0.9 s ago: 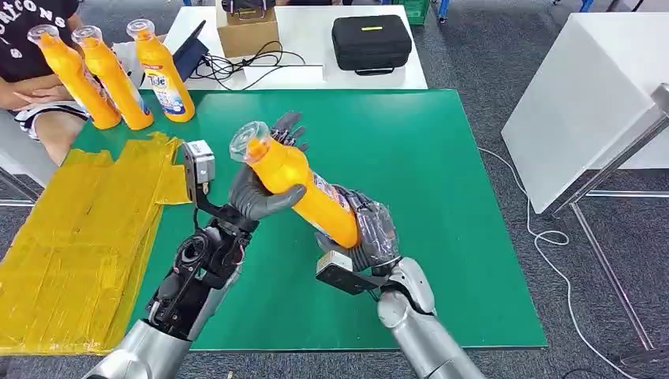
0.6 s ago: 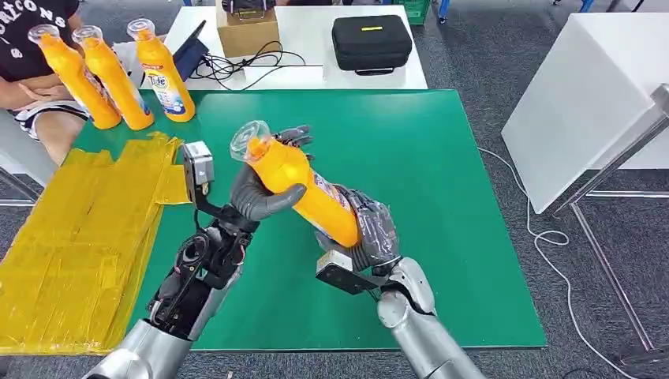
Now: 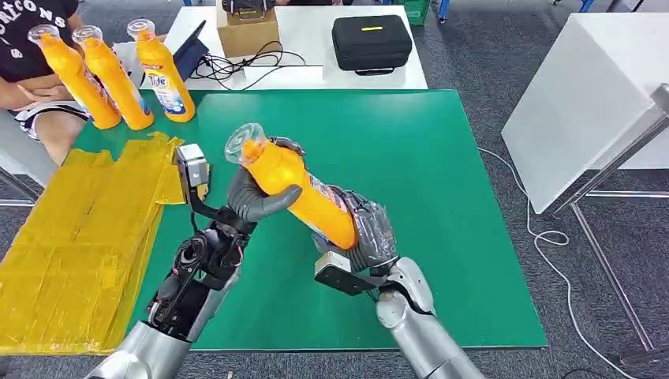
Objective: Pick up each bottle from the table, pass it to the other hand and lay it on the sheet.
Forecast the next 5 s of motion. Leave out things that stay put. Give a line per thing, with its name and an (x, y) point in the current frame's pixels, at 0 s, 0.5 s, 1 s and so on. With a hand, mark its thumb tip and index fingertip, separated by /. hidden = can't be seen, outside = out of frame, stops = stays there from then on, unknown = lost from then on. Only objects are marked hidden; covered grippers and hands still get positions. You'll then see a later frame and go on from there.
orange detergent bottle: (297, 189) (257, 165) (153, 103) (95, 158) (101, 205) (145, 216) (156, 215) stops
left robot hand: (299, 189)/(296, 147) (272, 162)/(254, 126) (160, 111)/(148, 74) (129, 152)/(123, 120) (139, 200)/(138, 172) (180, 215)/(183, 188) (191, 209)/(186, 176) (192, 202)/(179, 158) (194, 174)/(176, 129) (217, 217)/(209, 166) (239, 245)/(223, 189)
right robot hand: (315, 235)/(324, 187) (333, 245)/(358, 171) (395, 247)/(411, 157) (372, 229)/(420, 147) (370, 215)/(427, 139) (375, 202)/(432, 130) (381, 198)/(439, 130) (387, 197)/(448, 131) (395, 204)/(458, 141) (400, 244)/(448, 185) (447, 250)/(463, 202)
human hand on the left: (32, 101)/(37, 107) (32, 101)/(37, 107) (32, 101)/(37, 107) (32, 101)/(37, 107) (32, 101)/(37, 107) (34, 101)/(38, 107) (35, 101)/(39, 107) (36, 101)/(40, 107) (34, 101)/(39, 107) (32, 99)/(37, 106) (7, 72)/(35, 84)

